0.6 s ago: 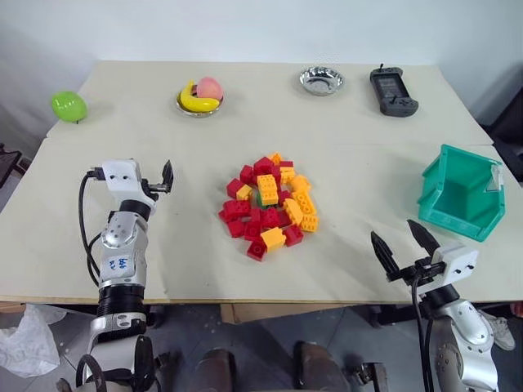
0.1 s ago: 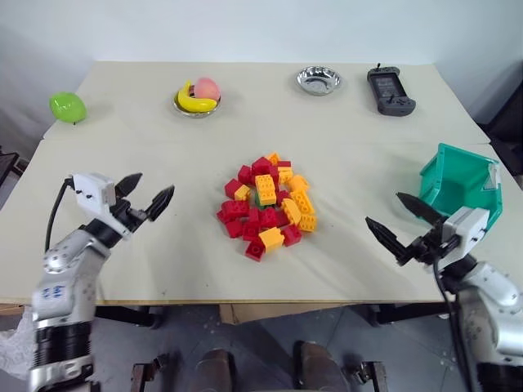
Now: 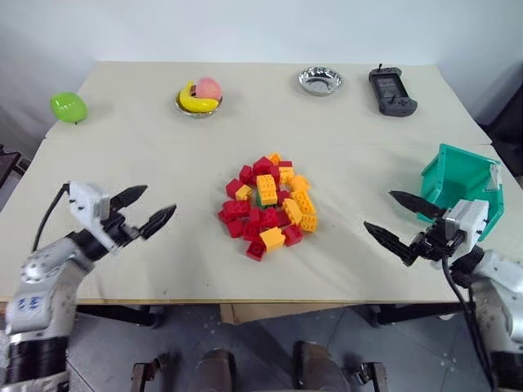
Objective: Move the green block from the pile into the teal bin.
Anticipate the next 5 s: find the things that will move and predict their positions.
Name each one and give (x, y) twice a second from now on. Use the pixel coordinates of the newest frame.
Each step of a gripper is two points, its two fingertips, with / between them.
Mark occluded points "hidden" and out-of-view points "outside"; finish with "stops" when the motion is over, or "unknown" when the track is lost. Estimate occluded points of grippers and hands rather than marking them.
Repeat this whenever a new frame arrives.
green block: (265, 198) (263, 199) (261, 199) (258, 199) (252, 200) (261, 198) (260, 198) (258, 197) (297, 176) (349, 151) (430, 153)
long yellow block: (266, 189) (265, 187) (264, 184) (260, 179) (252, 168) (262, 167) (261, 167) (259, 167) (260, 166) (265, 166) (272, 167)
small yellow block: (274, 161) (272, 160) (270, 160) (266, 157) (260, 148) (270, 149) (269, 148) (268, 147) (269, 147) (274, 147) (281, 147)
red block: (262, 167) (260, 166) (258, 165) (251, 164) (235, 159) (244, 158) (243, 158) (242, 158) (244, 157) (248, 157) (255, 157)
left gripper: (148, 185)/(177, 205) (165, 197)/(189, 222) (181, 209)/(202, 240) (194, 218)/(211, 253) (191, 216)/(209, 249) (183, 217)/(203, 249) (173, 210)/(195, 241) (181, 213)/(202, 245) (204, 207)/(223, 240) (230, 198)/(249, 234) (243, 191)/(262, 224)
right gripper: (364, 221)/(389, 192) (320, 211)/(337, 191) (276, 200)/(285, 190) (239, 191)/(241, 188) (242, 193)/(244, 190) (296, 215)/(297, 211) (319, 211)/(324, 200) (249, 206)/(258, 182) (288, 181)/(302, 164) (342, 154)/(358, 141) (409, 166)/(427, 150)

